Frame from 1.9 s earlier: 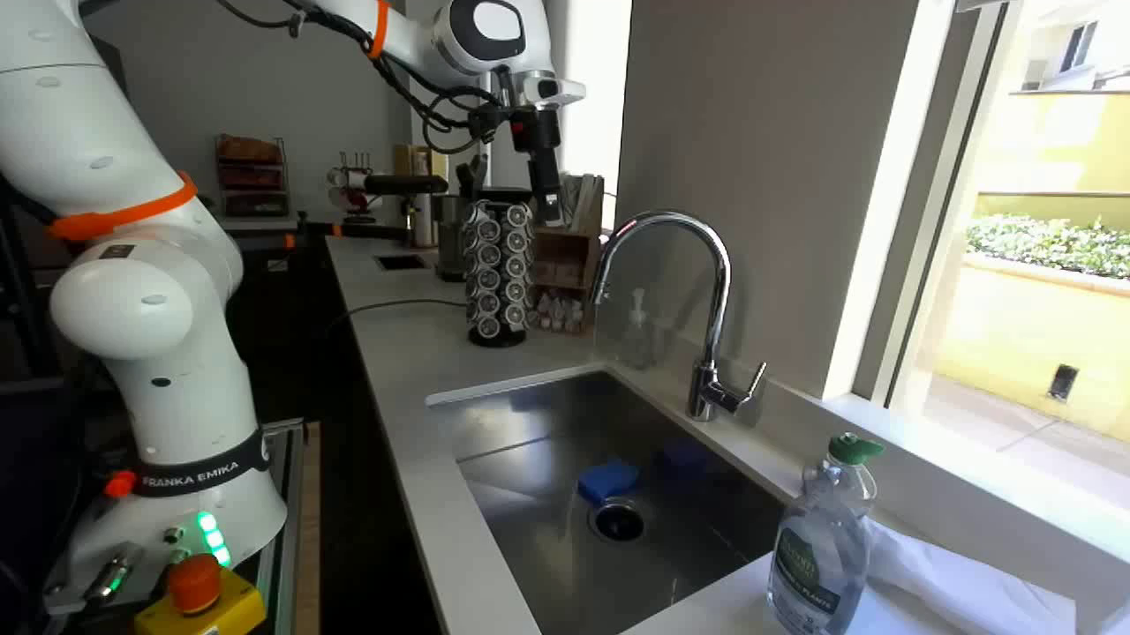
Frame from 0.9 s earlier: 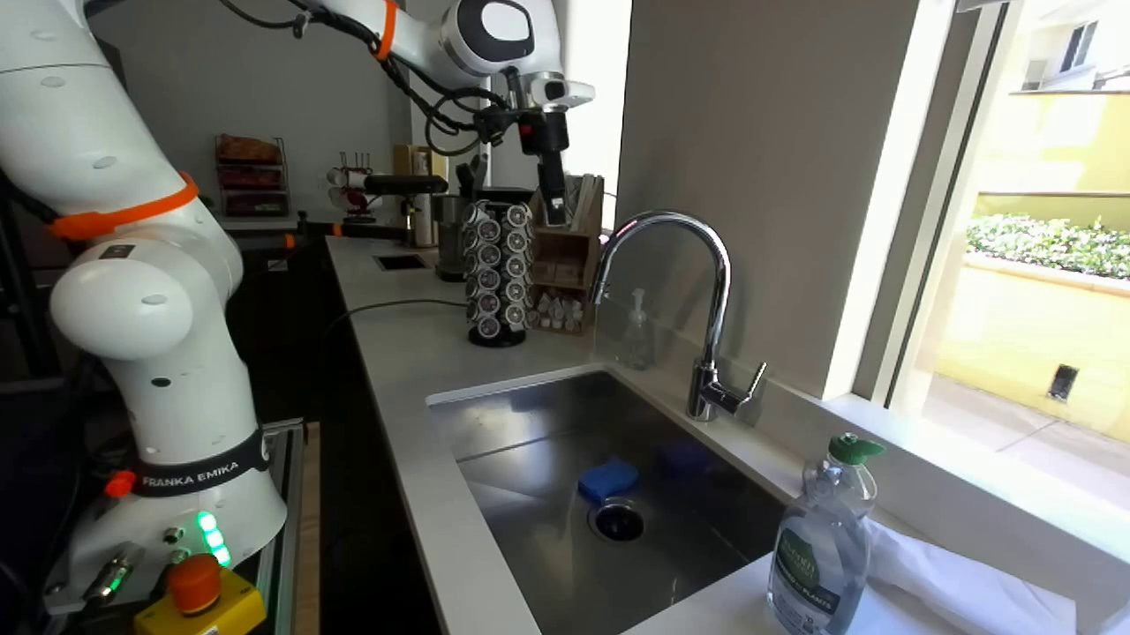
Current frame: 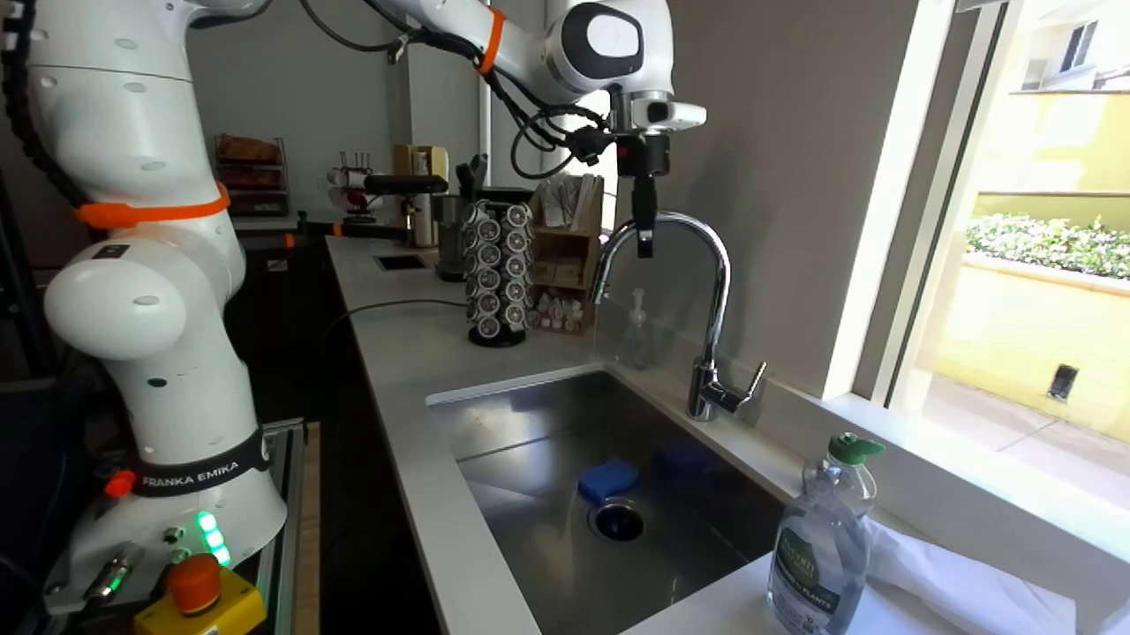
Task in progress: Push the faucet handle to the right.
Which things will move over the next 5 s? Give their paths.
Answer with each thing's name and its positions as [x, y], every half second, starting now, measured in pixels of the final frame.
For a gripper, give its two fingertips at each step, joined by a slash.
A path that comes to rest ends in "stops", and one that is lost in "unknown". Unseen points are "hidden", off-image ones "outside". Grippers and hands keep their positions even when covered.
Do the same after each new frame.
gripper: [649, 259]/[647, 255] [687, 277]/[668, 267] [693, 276]/[669, 266] [713, 281]/[677, 276] [729, 312]/[685, 300] [755, 347]/[710, 329] [758, 346]/[712, 329] [759, 353]/[714, 336] [770, 366]/[725, 347] [781, 376]/[736, 354] [785, 385]/[754, 369]

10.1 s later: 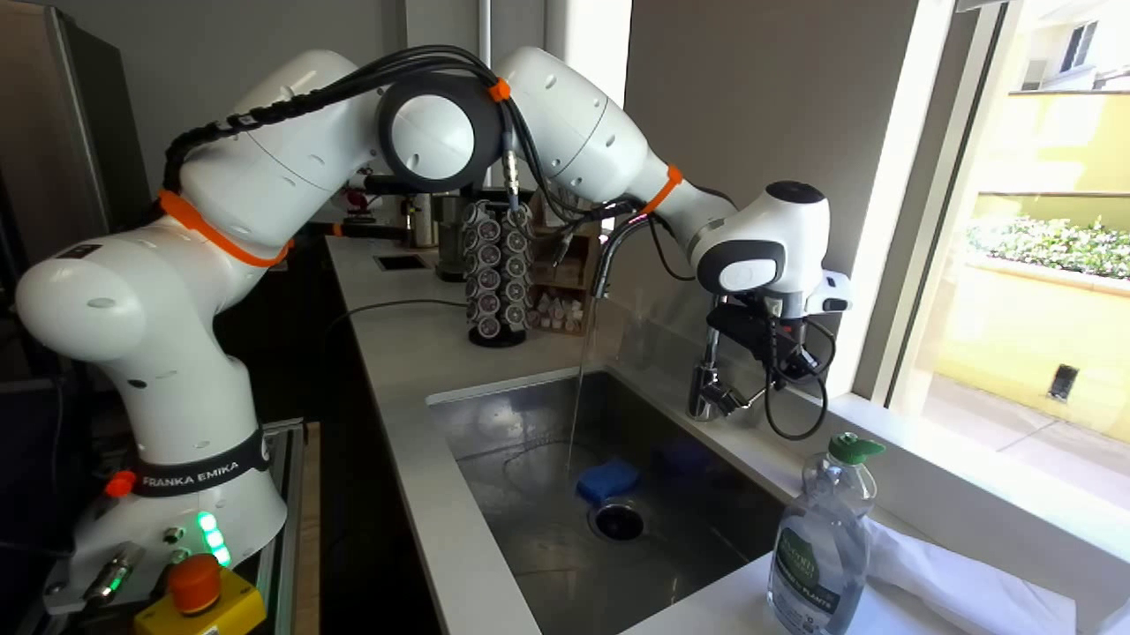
gripper: [779, 389]/[773, 385] [780, 389]/[773, 385] [780, 389]/[773, 385] [780, 390]/[773, 386] [780, 390]/[773, 386] [782, 405]/[757, 392] [789, 428]/[746, 403] [795, 422]/[751, 397] [811, 404]/[765, 379] [816, 382]/[768, 359] [806, 375]/[757, 352]

